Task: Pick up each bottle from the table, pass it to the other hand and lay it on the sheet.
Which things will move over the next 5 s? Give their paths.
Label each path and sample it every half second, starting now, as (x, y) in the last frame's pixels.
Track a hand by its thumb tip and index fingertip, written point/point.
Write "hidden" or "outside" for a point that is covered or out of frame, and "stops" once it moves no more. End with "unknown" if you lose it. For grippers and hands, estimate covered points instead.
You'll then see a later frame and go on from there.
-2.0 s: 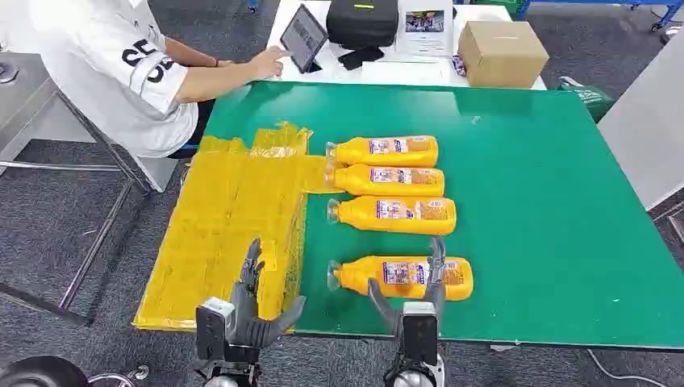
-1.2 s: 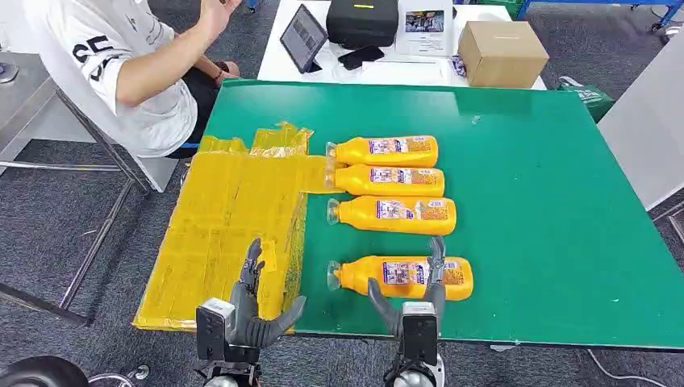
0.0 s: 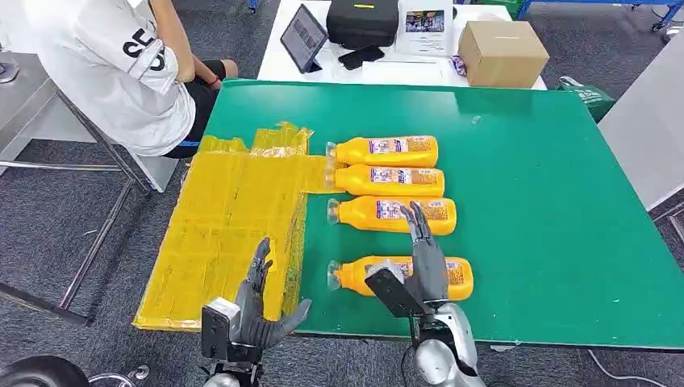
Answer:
orange detergent bottle: (404, 277) (404, 277) (406, 273) (415, 264) (416, 260) stops
left robot hand: (309, 301)/(267, 239) (308, 301)/(267, 239) (312, 297)/(276, 234) (312, 296)/(278, 234) (314, 295)/(281, 236) (312, 296)/(278, 238) (309, 297)/(275, 239) (309, 297)/(274, 240) (310, 300)/(276, 244) stops
right robot hand: (370, 270)/(404, 207) (373, 267)/(401, 206) (381, 286)/(386, 224) (389, 276)/(390, 219) (386, 260)/(376, 200) (397, 289)/(388, 227) (408, 319)/(401, 254) (416, 314)/(416, 253) (420, 288)/(429, 223) (425, 289)/(436, 234) (426, 286)/(435, 234)
person's right hand (left in image): outside outside (228, 86)/(235, 92) (232, 82)/(242, 87) (232, 81)/(244, 83) (231, 86)/(242, 90) (231, 90)/(240, 96) (224, 102)/(233, 109) (221, 109)/(230, 115) (219, 118)/(228, 124) (219, 118)/(228, 124)

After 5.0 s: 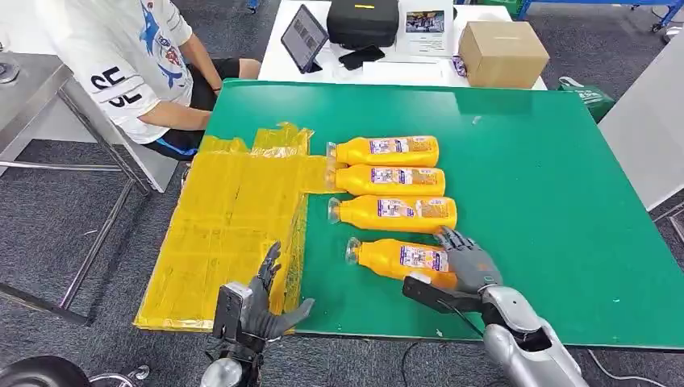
orange detergent bottle: (420, 263) (416, 255) (411, 248) (396, 222) (393, 203) (377, 216) (343, 239) (310, 259) (287, 273) (278, 280) (276, 279)
left robot hand: (312, 300)/(279, 244) (312, 300)/(279, 244) (312, 300)/(280, 244) (313, 299)/(281, 242) (317, 292)/(286, 230) (319, 289)/(292, 220) (321, 291)/(293, 222) (323, 294)/(294, 227) (321, 297)/(294, 231) (312, 300)/(290, 242) (306, 296)/(287, 253)
right robot hand: (426, 286)/(435, 234) (425, 280)/(436, 235) (423, 274)/(437, 237) (406, 257)/(426, 213) (389, 244)/(423, 198) (367, 261)/(404, 217) (339, 283)/(368, 239) (312, 301)/(333, 253) (295, 314)/(309, 263) (290, 320)/(299, 266) (293, 316)/(299, 259)
person's left hand (right in image): outside outside (274, 43)/(277, 30) (274, 40)/(281, 34) (264, 52)/(271, 50) (256, 62)/(263, 59) (256, 64)/(263, 61) (256, 68)/(264, 64) stops

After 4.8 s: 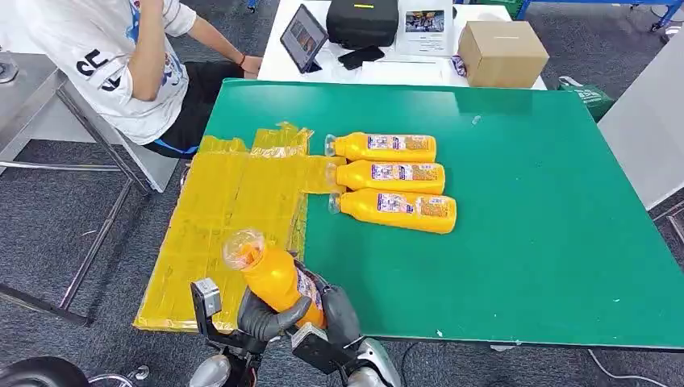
orange detergent bottle: (278, 282) (274, 274) (270, 267) (234, 225) (224, 204) (226, 215) (226, 226) (224, 228) (224, 233) (230, 236) (230, 236)
orange detergent bottle: (394, 211) (394, 211) (394, 211) (394, 211) (394, 211) (394, 211) (394, 211) (394, 211) (406, 234) (413, 281) (411, 283)
left robot hand: (308, 300)/(292, 254) (304, 290)/(281, 250) (301, 279)/(269, 246) (267, 237)/(217, 216) (253, 219)/(213, 186) (246, 228)/(229, 191) (242, 237)/(237, 202) (242, 237)/(238, 203) (242, 246)/(242, 212) (244, 257)/(251, 207) (244, 258)/(250, 207)
right robot hand: (290, 321)/(296, 264) (298, 310)/(304, 252) (306, 298)/(313, 241) (340, 281)/(334, 218) (361, 274)/(361, 201) (368, 269)/(374, 194) (366, 267)/(370, 194) (362, 267)/(364, 197) (361, 270)/(362, 202) (358, 273)/(357, 207) (359, 275)/(360, 211)
person's right hand (left in image): outside outside outside outside outside outside (242, 37)/(251, 50) (291, 104)/(297, 118) (354, 210)/(361, 227) (354, 262)/(355, 290) (353, 251)/(356, 291)

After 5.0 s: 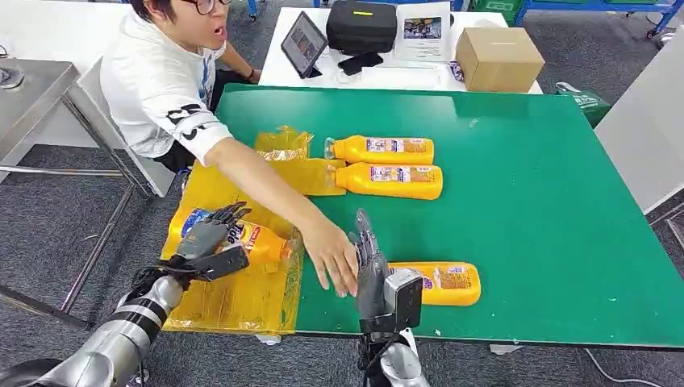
orange detergent bottle: (230, 236) (230, 236) (230, 235) (227, 230) (239, 153) (242, 134) stops
orange detergent bottle: (411, 283) (411, 285) (411, 285) (411, 285) (411, 285) (411, 285) (416, 280) (422, 274) (427, 267) (429, 265) (426, 262)
left robot hand: (244, 258)/(250, 207) (244, 264)/(230, 205) (204, 220)/(176, 179) (202, 212)/(142, 173) (239, 245)/(187, 195) (261, 258)/(218, 204) (270, 258)/(230, 204) (277, 257)/(240, 204) (284, 256)/(249, 203) (287, 257)/(254, 204) (290, 260)/(257, 206)
right robot hand: (359, 275)/(360, 211) (360, 276)/(360, 213) (356, 283)/(356, 216) (349, 268)/(382, 203) (395, 283)/(407, 230) (417, 293)/(418, 231) (426, 295)/(422, 233) (434, 297)/(424, 237) (443, 298)/(426, 241) (445, 295)/(429, 240) (442, 291)/(429, 238)
person's right hand (left in image): (353, 251)/(356, 291) (281, 105)/(299, 115) (193, 137)/(199, 150) (199, 185)/(193, 206) (205, 136)/(204, 155) (185, 95)/(193, 104) (183, 103)/(192, 110) (188, 120)/(195, 129) (193, 138)/(198, 147) stops

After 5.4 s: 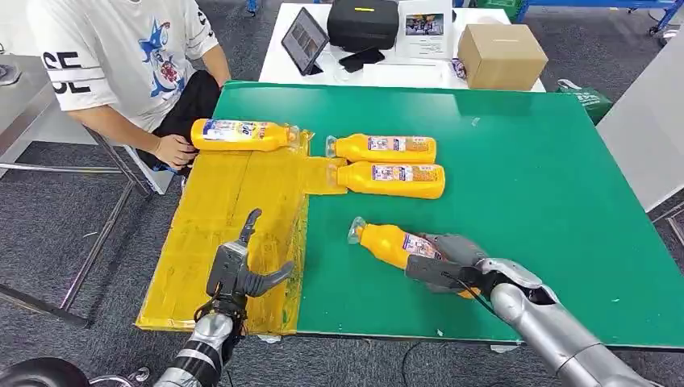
orange detergent bottle: (417, 255) (387, 186) (361, 209) (336, 233) (311, 254) (287, 266) (276, 268) (271, 273) (275, 265) (259, 245) (215, 207)
left robot hand: (292, 265)/(259, 211) (292, 268)/(259, 214) (300, 277)/(269, 221) (309, 285)/(279, 228) (314, 291)/(289, 232) (308, 289)/(301, 219) (298, 286)/(294, 219) (292, 284)/(291, 244) (298, 279)/(291, 237) (286, 256)/(261, 221) (246, 207)/(188, 192)
right robot hand: (430, 285)/(420, 235) (392, 228)/(413, 171) (365, 254)/(386, 197) (338, 281)/(359, 223) (312, 304)/(333, 246) (291, 313)/(310, 254) (282, 313)/(296, 253) (280, 314)/(291, 252) (279, 308)/(298, 245) (303, 291)/(322, 225) (364, 259)/(370, 186)

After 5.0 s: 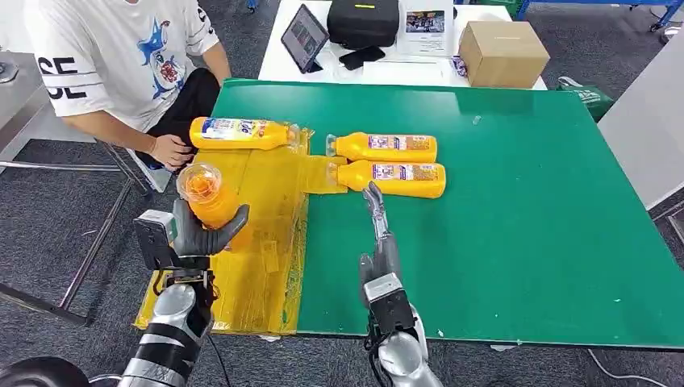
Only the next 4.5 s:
orange detergent bottle: (215, 207) (215, 192) (214, 212) (209, 219) (205, 225) (207, 233) stops
orange detergent bottle: (388, 179) (388, 179) (400, 191) (404, 237) (405, 280) stops
left robot hand: (246, 207)/(188, 192) (246, 201)/(212, 167) (239, 225)/(239, 189) (232, 234)/(236, 198) (231, 243)/(235, 202) (242, 257)/(248, 200) (237, 239)/(228, 189) (192, 173)/(116, 137) (207, 202)/(131, 152) (222, 232)/(146, 168)
right robot hand: (364, 259)/(370, 186) (392, 260)/(409, 172) (395, 255)/(415, 172) (388, 257)/(402, 178) (380, 260)/(389, 184) (376, 263)/(382, 187) (368, 261)/(377, 190) (327, 248)/(354, 196) (352, 271)/(365, 219) (378, 294)/(377, 242)
person's right hand (left in image): (185, 141)/(192, 151) (171, 30)/(184, 42) (333, 153)/(340, 169) (356, 219)/(360, 241) (340, 223)/(344, 247) (266, 85)/(282, 95) (162, 36)/(176, 44) (162, 46)/(174, 62) (166, 94)/(167, 108) (170, 141)/(161, 154)
person's left hand (right in image): outside outside outside outside outside outside (175, 53)/(167, 71) (171, 55)/(161, 74) (189, 75)/(189, 84) (208, 95)/(216, 95)

